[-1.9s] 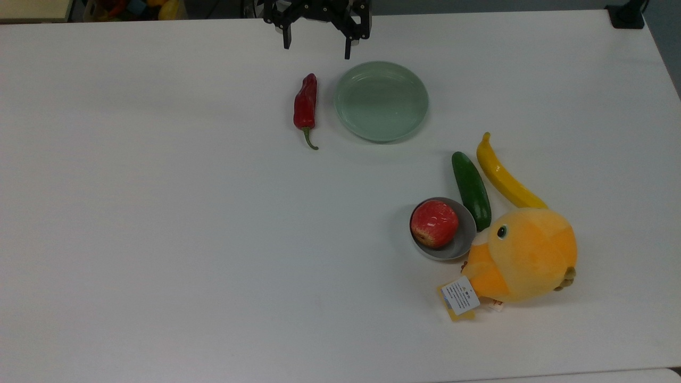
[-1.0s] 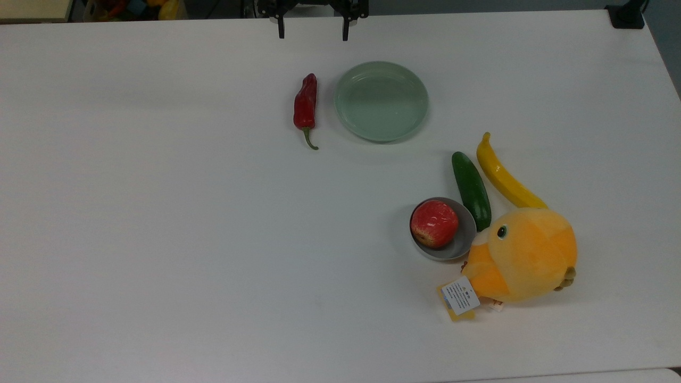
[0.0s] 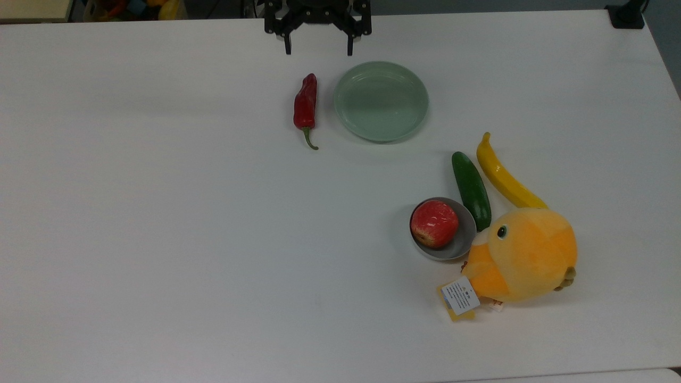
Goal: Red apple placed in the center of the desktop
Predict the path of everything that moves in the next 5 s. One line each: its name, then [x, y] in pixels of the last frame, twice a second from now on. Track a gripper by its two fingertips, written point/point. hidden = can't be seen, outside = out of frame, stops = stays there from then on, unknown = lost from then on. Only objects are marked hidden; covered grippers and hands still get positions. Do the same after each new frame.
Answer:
black robot gripper: [288, 54]/[350, 55] [315, 127]/[372, 120] [353, 164]/[400, 143] [385, 199]/[426, 172] [406, 220]/[444, 193] [420, 225]/[456, 196] [424, 224]/[459, 197] [421, 229]/[454, 202] [420, 236]/[451, 208] [423, 238]/[450, 210] [426, 236]/[453, 209]

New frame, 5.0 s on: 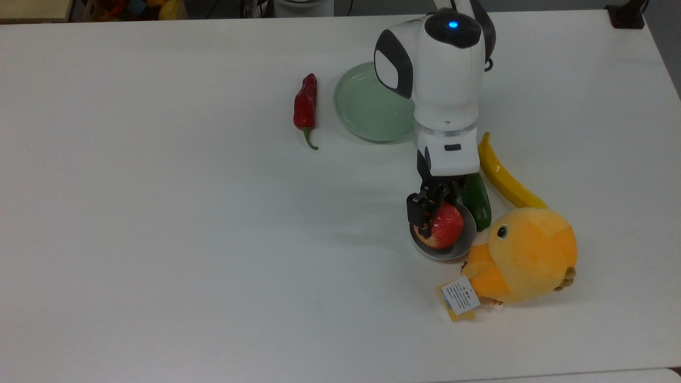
red apple: [438, 223] [426, 191] [365, 137] [288, 103] [243, 98] [251, 117] [249, 121] [247, 125] [245, 128] [246, 135] [248, 143]
black robot gripper: [427, 236]/[453, 209] [411, 202]/[442, 175] [347, 147]/[384, 124] [267, 110]/[307, 95] [222, 102]/[263, 95] [232, 122]/[270, 113] [230, 126]/[268, 117] [227, 129]/[266, 121] [225, 131]/[264, 125] [226, 138]/[265, 132] [227, 147]/[267, 141]

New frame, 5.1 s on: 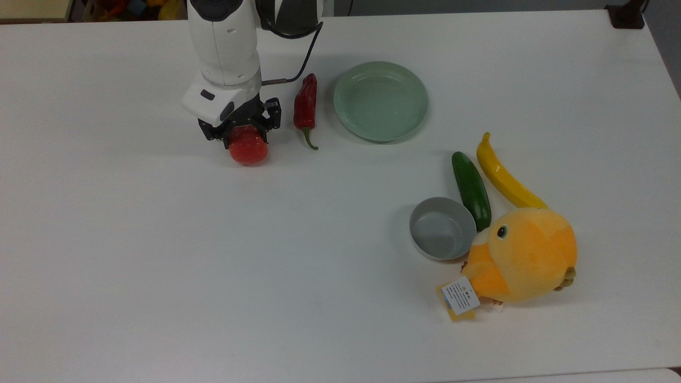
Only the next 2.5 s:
black robot gripper: [227, 148]/[267, 143] [223, 149]/[270, 142] [219, 148]/[270, 140] [214, 135]/[270, 128] [232, 81]/[292, 89] [232, 44]/[295, 47]

